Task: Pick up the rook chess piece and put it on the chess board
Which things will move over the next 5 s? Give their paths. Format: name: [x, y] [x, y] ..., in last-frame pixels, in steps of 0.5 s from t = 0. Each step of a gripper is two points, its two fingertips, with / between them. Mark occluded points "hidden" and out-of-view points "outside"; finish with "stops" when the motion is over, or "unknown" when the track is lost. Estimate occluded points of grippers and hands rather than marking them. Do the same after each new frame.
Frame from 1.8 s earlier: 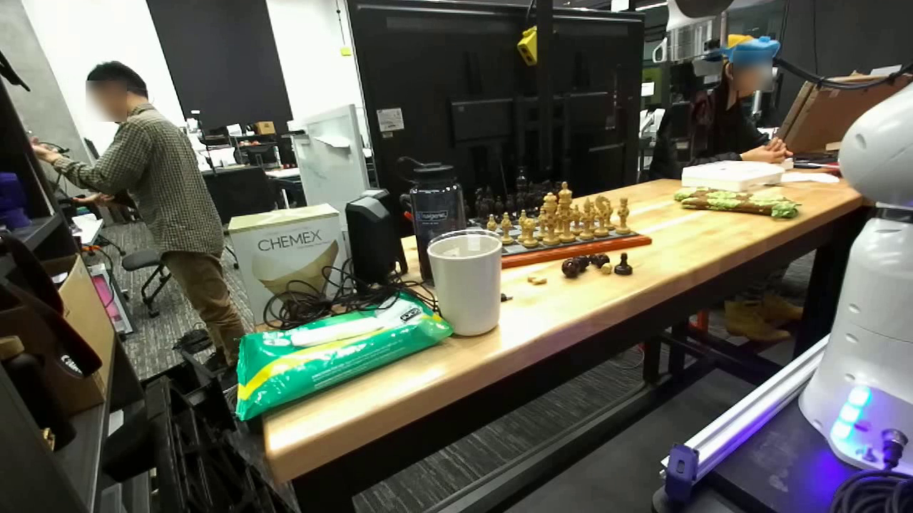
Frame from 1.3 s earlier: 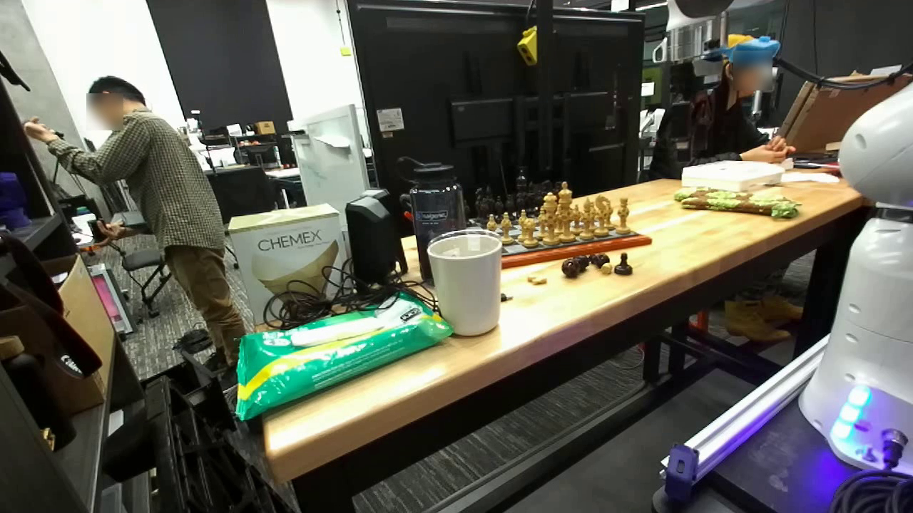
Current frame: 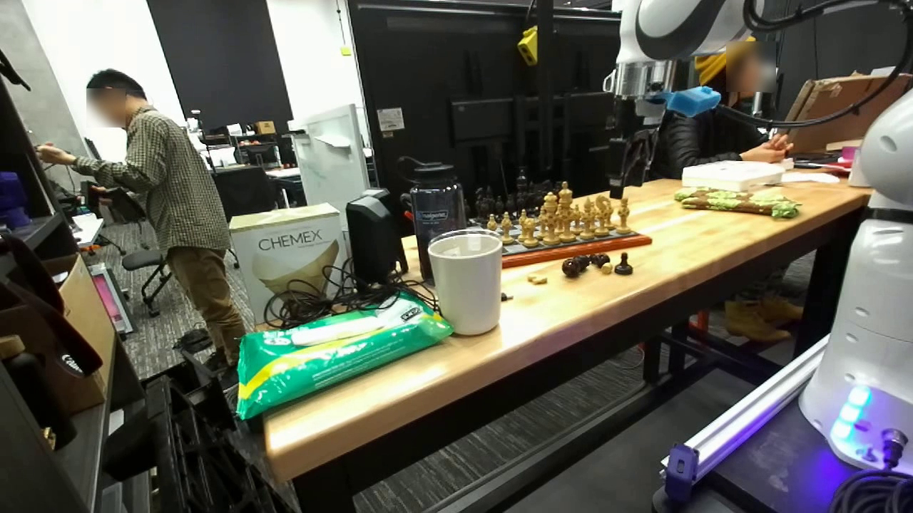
gripper: [635, 188]/[617, 200] [631, 190]/[612, 202] [632, 203]/[613, 215] [626, 221]/[604, 230] [626, 235]/[600, 242] [631, 246]/[601, 254] [636, 253]/[603, 260] [635, 260]/[609, 266] [627, 265]/[619, 267] [625, 265]/[619, 267] [622, 255]/[617, 258]

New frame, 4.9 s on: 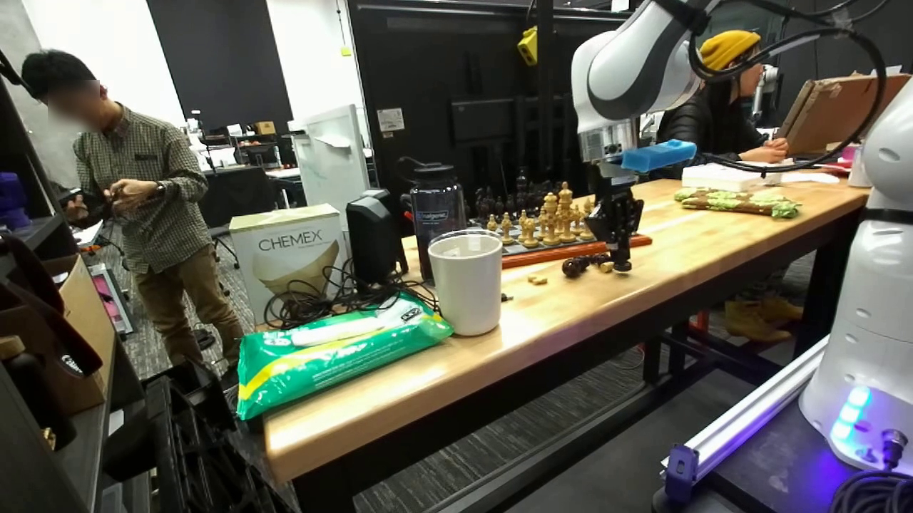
black rook chess piece: [622, 262] [611, 244] [601, 227] [583, 206] [535, 177] [509, 164] [497, 163] [474, 165] [462, 166] [456, 169] [454, 180]
gripper: [623, 261]/[618, 263] [611, 232]/[607, 235] [593, 212]/[590, 215] [586, 211]/[583, 214] [533, 188]/[530, 190] [498, 174]/[496, 176] [498, 175]/[495, 177] [475, 173]/[473, 175] [466, 174]/[465, 176] [460, 174]/[459, 176] [460, 182]/[459, 184]

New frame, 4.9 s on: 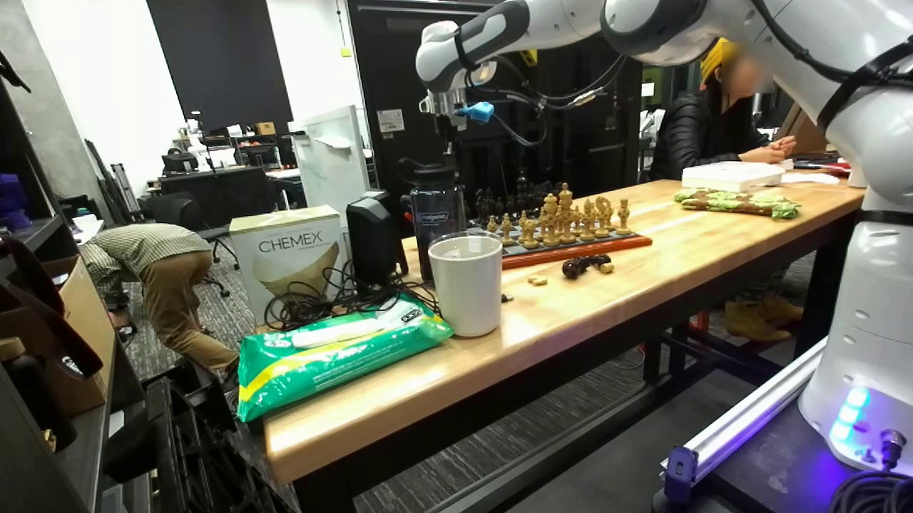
black rook chess piece: [454, 180] [459, 185] [463, 197] [466, 208] [466, 214] stops
gripper: [459, 182]/[459, 184] [463, 183]/[462, 185] [466, 193]/[465, 195] [467, 203]/[466, 205] [468, 208]/[467, 209] [466, 210]/[465, 212] [465, 213]/[464, 214] [465, 210]/[464, 215] [465, 202]/[460, 210] [462, 195]/[457, 204] [454, 184]/[446, 193]

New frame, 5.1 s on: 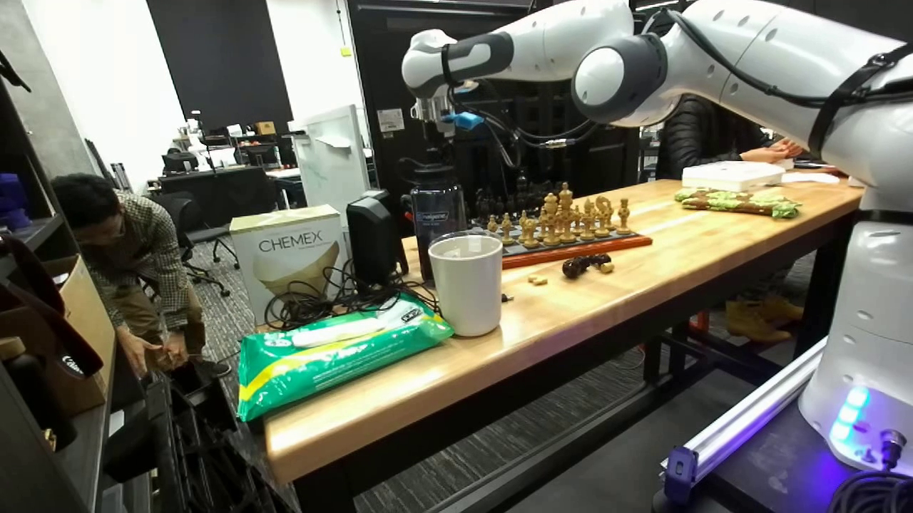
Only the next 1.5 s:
gripper: [451, 179]/[442, 189] [449, 152]/[434, 160] [454, 123]/[431, 132] [454, 111]/[425, 120]

